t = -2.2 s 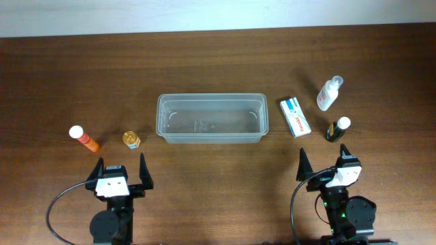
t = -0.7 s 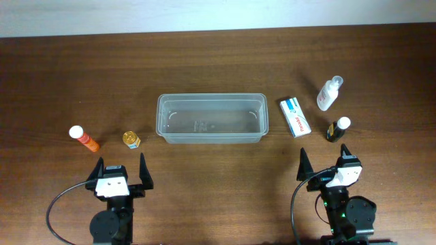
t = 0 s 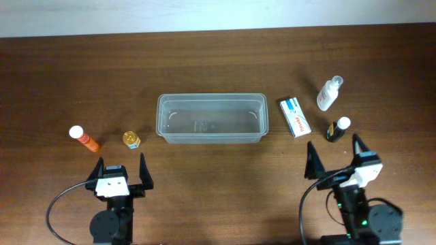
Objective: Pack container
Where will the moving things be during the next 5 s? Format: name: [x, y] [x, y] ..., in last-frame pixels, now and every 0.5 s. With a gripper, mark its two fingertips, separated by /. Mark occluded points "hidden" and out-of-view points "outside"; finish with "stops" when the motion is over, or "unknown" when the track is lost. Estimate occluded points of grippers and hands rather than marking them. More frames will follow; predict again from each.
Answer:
white spray bottle: [330, 93] hidden hidden hidden [330, 93] [330, 93] [330, 93] [330, 93] [332, 91] [316, 73] [273, 84]
robot's right gripper: [310, 144]/[348, 137] [298, 104]/[333, 100] [286, 94]/[317, 95] [317, 74]/[354, 77] [323, 76]/[355, 80] [318, 79]/[348, 82] [315, 86]/[343, 88] [325, 87]/[334, 87] [328, 87]/[333, 88] [322, 59]/[327, 59] [259, 72]/[265, 71]

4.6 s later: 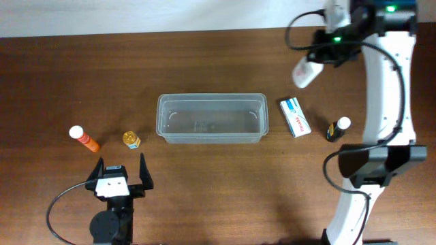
white spray bottle: [311, 68] [264, 88] [260, 94] [254, 99] [246, 104] [244, 109] [250, 109] [253, 109] stops
robot's right gripper: [308, 57]/[313, 57] [258, 77]/[264, 76] [261, 85]/[267, 84] [242, 86]/[248, 85] [238, 95]/[243, 94] [238, 100]/[243, 100] [247, 99]/[252, 100] [246, 100]/[253, 100] [246, 102]/[256, 103] [256, 78]/[288, 78] [337, 78]/[383, 86]

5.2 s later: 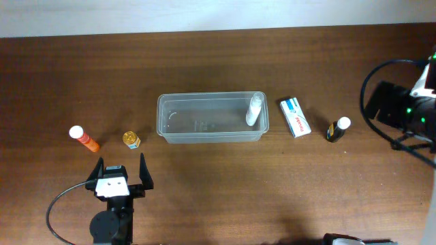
dark bottle with white cap: [338, 129] [338, 129] [338, 129] [336, 129] [335, 127] [334, 126] [334, 126] [332, 117] [304, 102] [262, 110] [254, 114]
robot's right gripper: [372, 98]/[417, 115] [330, 116]/[363, 128] [325, 118]/[349, 127] [327, 122]/[343, 127] [329, 129]/[337, 131] [328, 120]/[339, 124] [331, 120]/[336, 122] [335, 116]/[339, 117] [301, 88]/[305, 88] [253, 103]/[258, 102] [248, 110]/[253, 109]

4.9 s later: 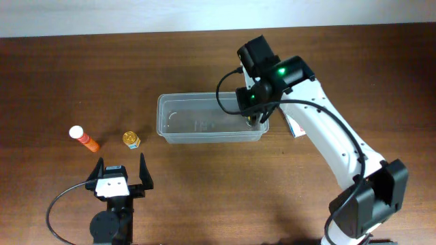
dark bottle with white cap: [254, 114] hidden hidden hidden [251, 122] stops
robot's right gripper: [248, 106]/[252, 105] [250, 120]/[254, 119] [251, 119]/[255, 119] [249, 117]/[255, 117] [248, 116]/[256, 116] [248, 116]/[257, 116] [249, 111]/[260, 110] [259, 88]/[275, 86] [304, 84]/[328, 86] [285, 117]/[311, 117] [280, 117]/[305, 117]

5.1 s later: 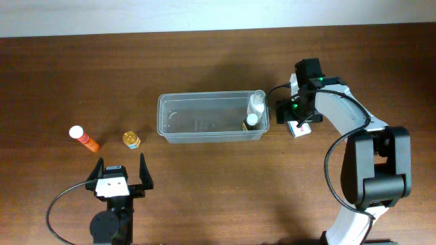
white and blue Panadol box: [295, 117] [295, 117] [295, 117] [295, 117] [295, 117] [295, 117] [298, 120] [302, 76] [244, 83] [213, 97] [210, 112]
robot's right gripper: [279, 119]/[304, 118] [287, 118]/[310, 117] [288, 119]/[307, 117] [287, 121]/[305, 119] [288, 121]/[304, 119] [288, 123]/[303, 121] [291, 125]/[303, 124] [295, 82]/[308, 79] [235, 95]/[245, 85] [211, 107]/[220, 96] [207, 117]/[214, 106]

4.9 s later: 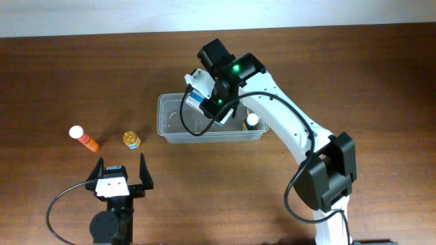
white and blue Panadol box: [209, 108] [212, 125] [212, 126] [212, 126] [212, 126] [212, 128] stops
robot's right gripper: [207, 116]/[215, 105] [209, 121]/[217, 107] [211, 123]/[220, 103] [205, 120]/[216, 112] [191, 122]/[201, 118] [202, 133]/[210, 130] [202, 132]/[209, 128] [205, 130]/[211, 126] [206, 130]/[213, 127] stops

